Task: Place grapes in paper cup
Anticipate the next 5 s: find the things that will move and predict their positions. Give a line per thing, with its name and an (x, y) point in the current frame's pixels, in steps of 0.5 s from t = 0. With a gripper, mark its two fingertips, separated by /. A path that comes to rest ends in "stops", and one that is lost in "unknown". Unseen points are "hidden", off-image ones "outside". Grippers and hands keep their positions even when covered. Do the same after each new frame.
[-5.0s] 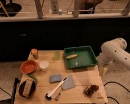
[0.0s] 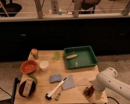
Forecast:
dark red grape bunch: (91, 91) (90, 90) (90, 90) (89, 89) (88, 88) (88, 88) (87, 87) (86, 87) (86, 86) (85, 86) (85, 85)
robot's right gripper: (97, 99)/(90, 83) (96, 100)/(89, 84) (95, 100)/(88, 85) (93, 97)/(89, 88) (93, 92)/(92, 90) (91, 90)/(90, 88) (90, 88)/(89, 86) (88, 87)/(87, 85) (88, 87)/(86, 84) (87, 87)/(86, 83) (87, 86)/(85, 83)

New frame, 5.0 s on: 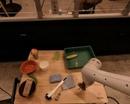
dark red grape bunch: (85, 85) (84, 85) (83, 85) (82, 85) (81, 84) (80, 84) (79, 84) (78, 84) stops
robot's right gripper: (87, 86)/(85, 83) (86, 85)/(84, 82) (85, 84)/(83, 81) (84, 84)/(81, 79) (83, 85)/(79, 77) (82, 84)/(78, 76) (81, 83)/(78, 76) (81, 84)/(77, 77) (81, 87)/(76, 77) (83, 90)/(75, 77) (84, 90)/(78, 79)

